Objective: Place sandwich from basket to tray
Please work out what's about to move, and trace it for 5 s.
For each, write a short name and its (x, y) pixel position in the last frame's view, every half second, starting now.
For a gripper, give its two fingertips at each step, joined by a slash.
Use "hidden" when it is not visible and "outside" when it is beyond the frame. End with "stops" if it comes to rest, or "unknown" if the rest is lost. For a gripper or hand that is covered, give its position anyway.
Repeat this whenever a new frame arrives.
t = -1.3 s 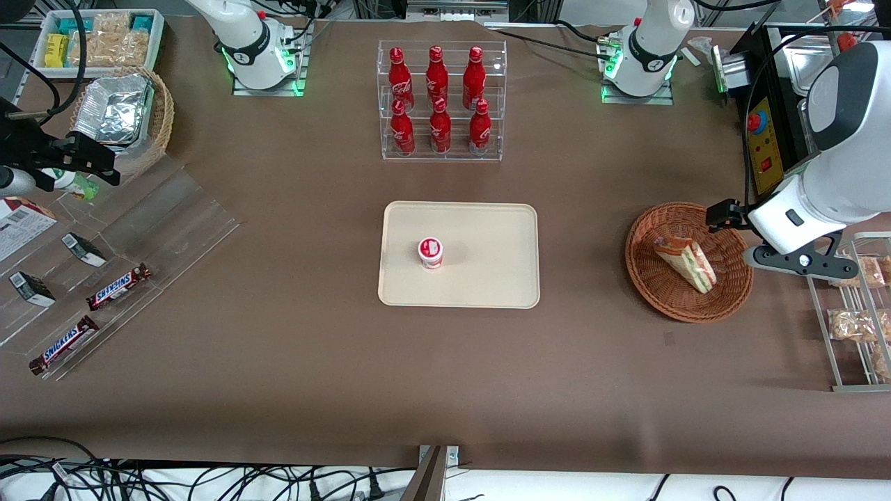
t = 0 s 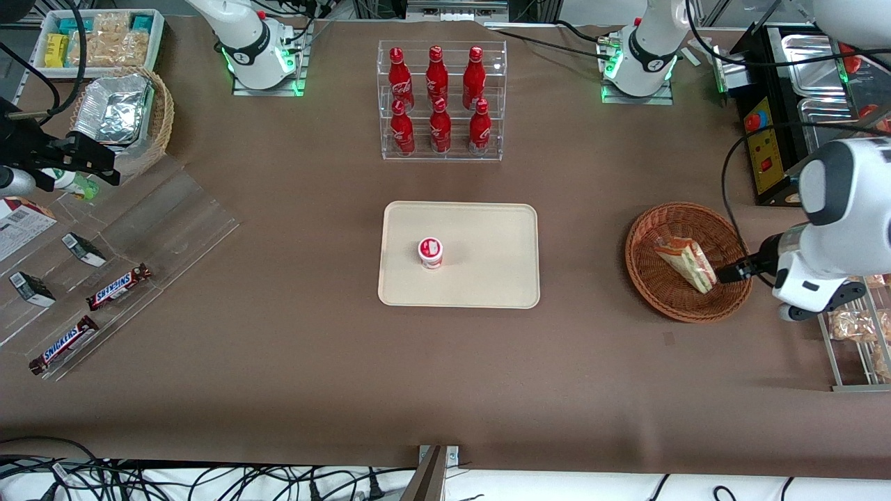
wrapped triangular sandwich: (686, 263) (686, 263) (686, 263) (686, 263) (686, 263) hidden (601, 250) (559, 250) (517, 250) (491, 250) (491, 250)
gripper: (720, 273)/(761, 256) (697, 281)/(726, 255) (679, 276)/(705, 248) (677, 269)/(695, 250) (683, 258)/(696, 250) (664, 243)/(682, 238) (561, 231)/(578, 230) (485, 223)/(500, 222) (482, 240)/(497, 239) (482, 241)/(499, 240) (478, 248)/(516, 243)

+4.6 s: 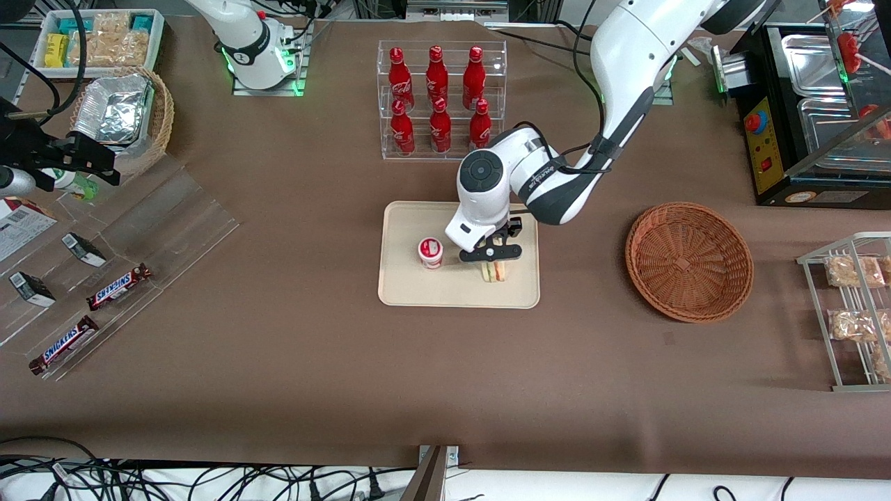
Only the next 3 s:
gripper: (480, 242)/(501, 239) (487, 252)/(526, 245) (516, 268)/(558, 256) (592, 259)/(642, 253) (685, 260)/(739, 266) (730, 258)/(785, 271) (714, 269)/(766, 283)

